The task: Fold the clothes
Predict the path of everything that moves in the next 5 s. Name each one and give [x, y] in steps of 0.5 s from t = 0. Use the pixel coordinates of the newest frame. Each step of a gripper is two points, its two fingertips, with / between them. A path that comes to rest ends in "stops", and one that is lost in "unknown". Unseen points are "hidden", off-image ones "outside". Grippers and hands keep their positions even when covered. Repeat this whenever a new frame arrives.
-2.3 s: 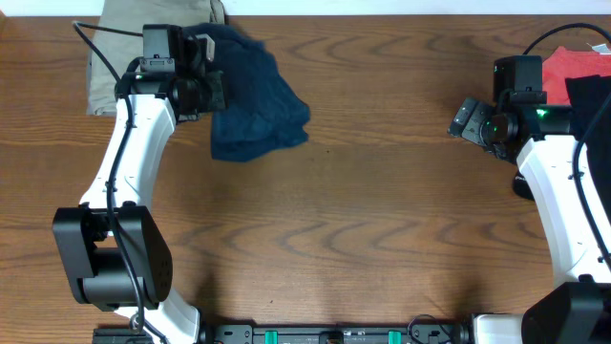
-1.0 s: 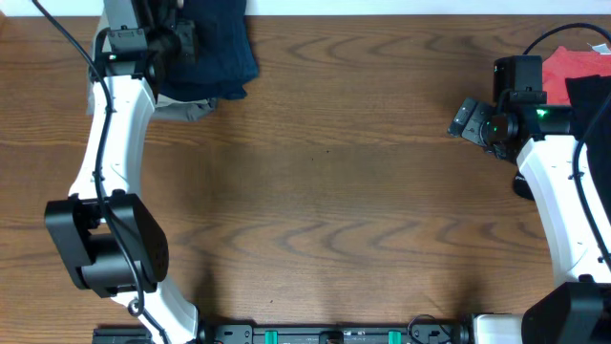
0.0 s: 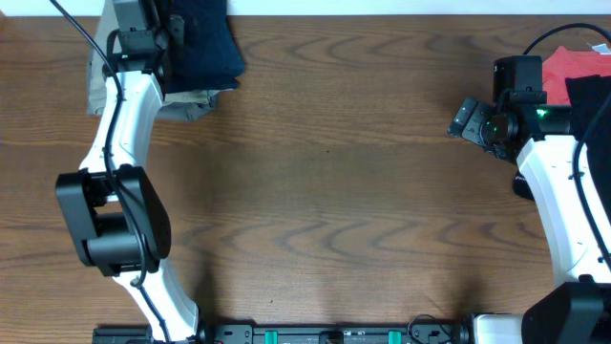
folded navy blue shorts: [189, 41] [169, 43] [152, 45] [146, 48] [142, 51] [142, 52] stops
robot's left gripper: [153, 19]/[155, 19] [123, 19]/[124, 19] [113, 33]/[114, 33] [74, 41]/[122, 43] [126, 24]/[147, 24] [161, 65]/[162, 65] [179, 80]/[180, 80] [158, 18]/[159, 18] [95, 26]/[96, 25] [89, 64]/[91, 64] [91, 23]/[93, 23]

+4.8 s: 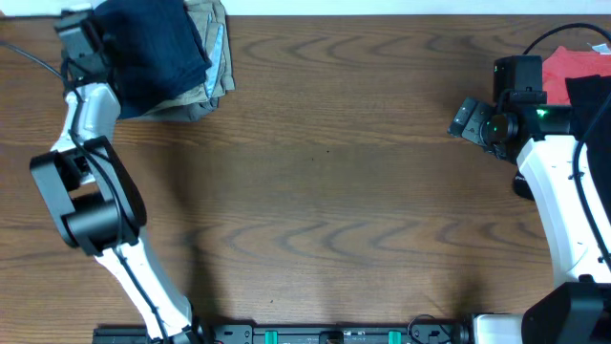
robot's left gripper: [89, 45]/[91, 44] [101, 56]/[103, 56] [110, 77]/[111, 77] [161, 35]/[162, 35] [178, 75]/[179, 75] [187, 70]/[211, 70] [190, 137]/[238, 127] [196, 143]/[243, 131] [195, 153]/[243, 141] [188, 171]/[236, 163] [189, 210]/[236, 209]

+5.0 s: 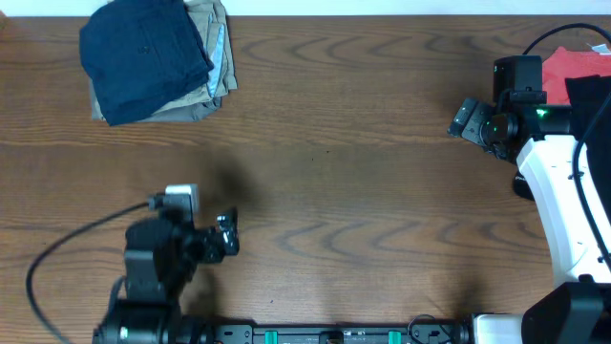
robot's left gripper: [189, 210]/[236, 209] [178, 209]/[227, 211] [179, 191]/[227, 193] [169, 189]/[217, 188] [165, 195]/[213, 191] stops
robot's right gripper: [463, 122]/[510, 145] [463, 122]/[510, 145] [463, 122]/[510, 145] [463, 122]/[510, 145] [463, 122]/[510, 145] [463, 122]/[510, 145] [463, 122]/[510, 145] [464, 121]/[511, 144] [493, 106]/[545, 135] [526, 121]/[582, 153] [480, 172]/[531, 184]

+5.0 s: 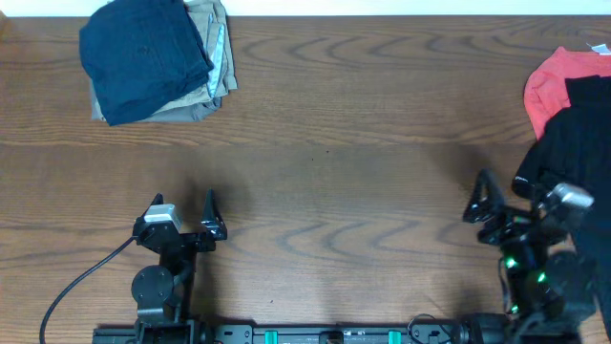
robot's right gripper: [480, 172]/[531, 184] [458, 182]/[505, 184] [465, 182]/[510, 191] [456, 187]/[504, 193] [456, 187]/[505, 193] [455, 188]/[507, 192] stops

